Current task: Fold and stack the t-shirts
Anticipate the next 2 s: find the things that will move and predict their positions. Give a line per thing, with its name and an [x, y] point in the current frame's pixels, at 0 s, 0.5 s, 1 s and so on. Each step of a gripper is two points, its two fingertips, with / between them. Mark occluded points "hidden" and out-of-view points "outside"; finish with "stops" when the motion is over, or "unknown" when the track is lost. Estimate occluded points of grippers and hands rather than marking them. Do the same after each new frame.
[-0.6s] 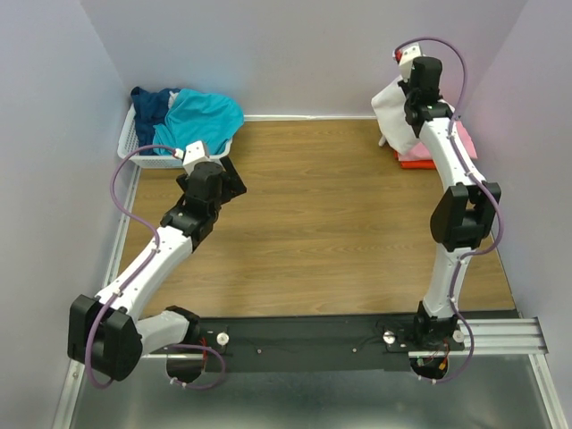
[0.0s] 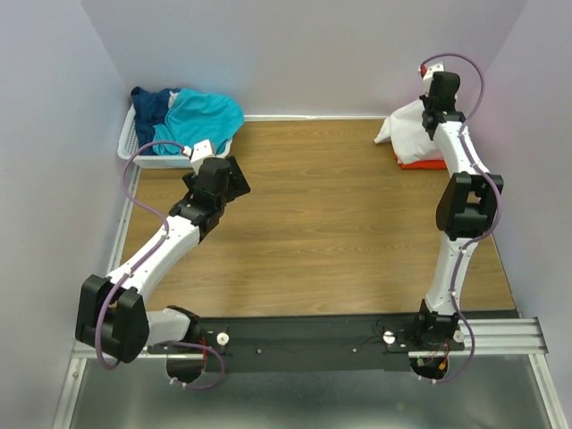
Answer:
white t-shirt: [415, 131] [424, 135] stops
robot's left gripper: [213, 190]/[241, 179] [216, 190]/[243, 180] [215, 186]/[242, 176] [205, 175]/[233, 163] unknown
robot's right gripper: [446, 113]/[446, 113] [449, 129]/[473, 126] [446, 117]/[477, 118] [433, 113]/[461, 125] unknown

